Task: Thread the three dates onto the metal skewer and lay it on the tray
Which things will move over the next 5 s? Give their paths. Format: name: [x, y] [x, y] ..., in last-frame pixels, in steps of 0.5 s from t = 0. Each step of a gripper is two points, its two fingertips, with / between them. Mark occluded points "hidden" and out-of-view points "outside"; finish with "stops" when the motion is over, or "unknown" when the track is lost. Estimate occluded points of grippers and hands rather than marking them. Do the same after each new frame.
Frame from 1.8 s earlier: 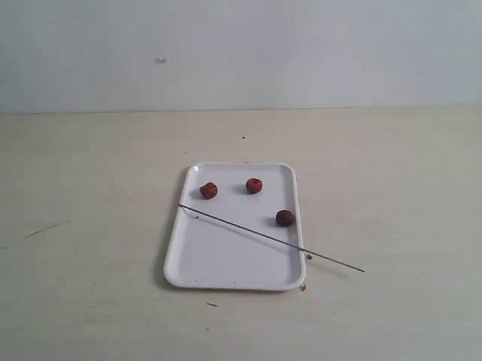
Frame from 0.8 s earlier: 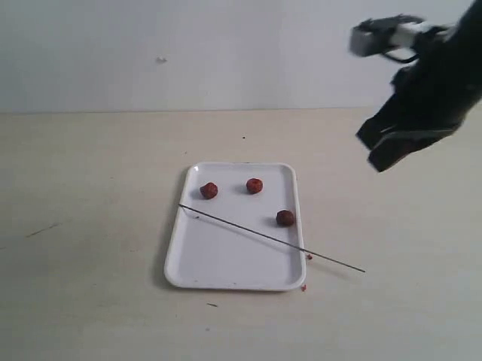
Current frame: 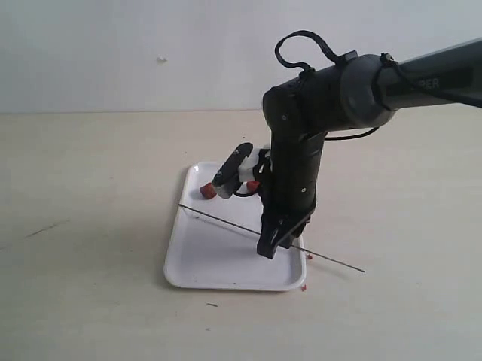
thin metal skewer: [272, 238] [272, 238] [275, 218] [278, 198] [293, 169] [327, 127] [347, 101] [347, 100] [345, 96] [343, 94] [341, 93]
robot's left gripper: outside outside outside outside outside outside outside [182, 165]/[209, 167] [193, 180]/[220, 177] [194, 186]/[220, 180] [200, 195]/[225, 188]
robot's right gripper: [280, 249]/[288, 234] [276, 246]/[283, 231] [278, 256]/[285, 242] [288, 253]/[289, 252] [296, 141]/[297, 140] [352, 122]/[353, 121] [349, 121]/[350, 120] [349, 120]/[350, 119] [344, 116]/[346, 115] stops

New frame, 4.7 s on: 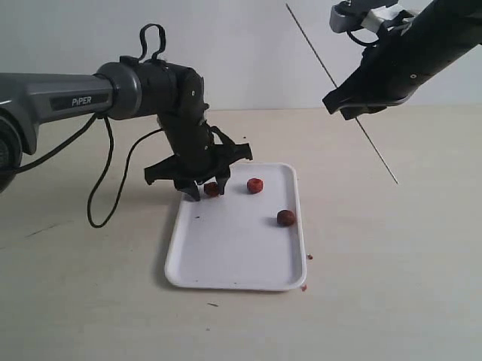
thin metal skewer: [342, 93] [341, 92] [340, 92] [340, 92] [340, 92] [332, 127] [318, 187] [310, 189] [307, 183] [304, 178] [285, 159]
red date: [212, 190] [211, 190] [210, 191] [209, 192] [209, 191] [208, 167] [205, 131] [206, 120] [209, 117] [212, 116] [240, 126]
robot's left gripper: [197, 197]/[222, 191] [201, 192]/[226, 186] [197, 199]/[223, 192] [201, 196]/[223, 190] [206, 195]/[220, 191] [203, 168]/[216, 162] [199, 140]/[209, 129] [208, 128]/[217, 116] [210, 125]/[219, 113] [214, 123]/[222, 111] [241, 131]/[250, 120]
robot's right gripper: [342, 114]/[344, 114] [342, 113]/[343, 113] [341, 113]/[343, 113] [341, 113]/[343, 113] [341, 113]/[343, 113] [343, 125]/[344, 125] [324, 210]/[324, 209] [319, 207]/[319, 206] [315, 203]/[316, 202] [314, 198]/[314, 197] [284, 175]/[285, 174]

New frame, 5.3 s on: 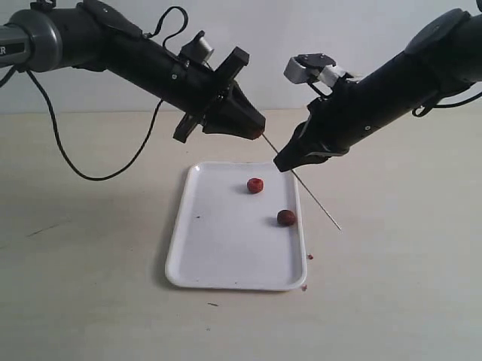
thin metal skewer: [274, 147] [275, 146] [306, 136] [350, 127] [349, 123] [347, 120] [346, 120] [346, 120] [346, 120] [346, 120] [336, 143]
red date: [257, 132] [259, 131] [295, 125] [343, 116] [343, 113] [341, 110] [341, 110] [341, 110] [341, 110] [341, 110] [328, 135]
bright red date: [255, 186] [255, 186] [255, 186] [255, 186] [255, 186] [255, 186] [255, 186] [255, 186] [254, 185] [253, 186] [236, 139]
robot's left gripper: [256, 138]/[267, 128] [252, 146]/[277, 124] [244, 153]/[275, 132] [212, 156]/[250, 159] [234, 176]/[273, 181] [234, 182]/[273, 188] [237, 184]/[276, 189] [237, 184]/[276, 190] [242, 187]/[273, 191] [249, 189]/[263, 191] [221, 147]/[235, 148]
robot's right gripper: [276, 166]/[276, 165] [276, 165]/[277, 165] [304, 149]/[305, 148] [346, 142]/[347, 142] [346, 138]/[347, 138] [344, 136]/[345, 136] [343, 136]/[344, 136] [343, 136]/[344, 136] [343, 136]/[344, 135] [343, 135]/[344, 135] [335, 152]/[335, 151]

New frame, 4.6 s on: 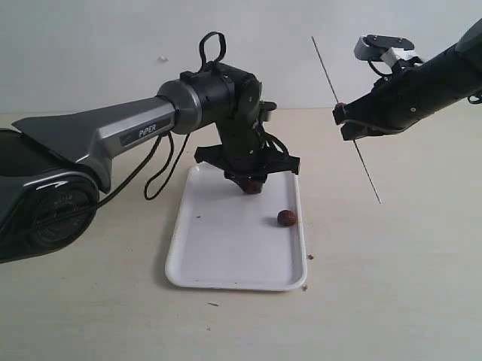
thin metal skewer: [346, 120] [333, 148] [324, 162] [321, 155] [320, 151] [319, 148] [315, 145] [303, 132] [290, 114] [287, 107] [310, 106]
red date: [341, 110] [324, 141] [314, 158] [313, 152] [313, 148] [312, 146] [309, 144] [301, 133] [288, 116] [287, 111] [309, 108]
bright red date: [252, 186] [233, 127] [223, 85] [229, 72] [231, 76] [234, 77] [235, 73] [241, 74] [260, 83] [276, 94] [304, 97]
robot's left gripper: [248, 189]/[262, 191] [216, 134]/[230, 134] [213, 86]/[224, 78] [235, 73]/[243, 62] [235, 74]/[244, 64] [239, 77]/[247, 67] [238, 75]/[247, 64] [242, 76]/[251, 65] [266, 83]/[275, 73] [274, 100]/[287, 91] [249, 116]/[279, 108]
robot's right gripper: [343, 135]/[344, 135] [331, 161]/[332, 160] [332, 187]/[332, 187] [325, 169]/[325, 169] [324, 166]/[324, 165] [323, 168]/[324, 167] [323, 168]/[323, 167] [309, 154]/[310, 153] [292, 137]/[293, 137] [287, 128]/[287, 128] [299, 124]/[300, 124]

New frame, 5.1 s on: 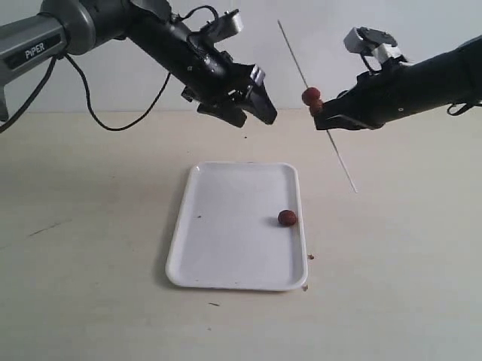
thin metal skewer: [317, 106] [363, 103] [361, 106] [360, 107] [360, 107] [355, 115] [343, 135] [332, 155] [316, 174] stops
red date: [316, 108] [360, 104] [359, 106] [358, 107] [357, 107] [352, 115] [340, 133] [328, 151] [310, 172] [313, 173] [315, 171]
bright red date: [311, 96] [355, 92] [353, 94] [353, 95] [352, 95] [346, 103] [333, 122] [319, 141] [300, 162] [304, 163] [305, 162]
dark red date: [285, 218] [285, 218] [285, 218] [287, 218] [289, 217] [283, 200] [266, 159] [249, 117] [245, 96] [248, 96] [251, 94]
robot's left gripper: [246, 121]/[277, 117] [283, 168]/[320, 185] [267, 216]/[306, 220] [270, 222]/[308, 223] [282, 221]/[303, 221] [278, 218]/[299, 220] [248, 184]/[268, 182] [244, 123]/[260, 112] [244, 98]/[253, 89] [246, 100]/[256, 90] [247, 99]/[261, 87]
robot's right gripper: [311, 124]/[312, 124] [359, 119]/[359, 119] [357, 122]/[358, 122] [355, 123]/[356, 123] [355, 123]/[356, 123] [355, 123]/[355, 123] [351, 127]/[352, 127] [329, 166]/[330, 166] [316, 188]/[317, 187] stops

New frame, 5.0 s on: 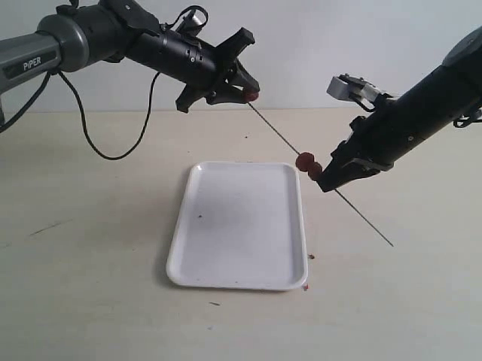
thin metal skewer: [319, 174] [318, 173] [315, 168] [302, 150] [289, 131] [282, 121] [286, 120] [286, 120] [286, 124] [286, 129] [246, 183]
red date: [315, 171] [315, 171] [312, 167] [301, 150] [289, 133] [282, 121] [285, 120] [285, 120] [284, 123] [284, 127] [243, 177]
bright red date: [305, 162] [305, 161] [302, 158] [293, 141] [283, 123] [279, 110] [282, 108] [282, 108] [281, 112] [280, 117] [240, 168]
dark red date: [251, 94] [249, 95] [249, 98] [259, 97] [268, 97] [274, 99] [276, 97] [276, 97] [275, 102] [274, 106] [236, 158]
robot's left gripper: [247, 99]/[261, 87] [246, 100]/[260, 88] [243, 102]/[257, 90] [241, 103]/[255, 92] [264, 103]/[279, 90] [272, 111]/[298, 91] [250, 101]/[273, 91] [216, 116]/[217, 116] [179, 120]/[180, 120] outside outside
robot's right gripper: [318, 188]/[319, 187] [318, 186]/[319, 186] [319, 186]/[319, 185] [316, 181]/[316, 181] [289, 148]/[290, 148] [278, 133]/[278, 134] [280, 133]/[281, 133] [281, 133]/[281, 133] [281, 133]/[281, 133] [280, 141]/[281, 141] [238, 189]/[240, 189]

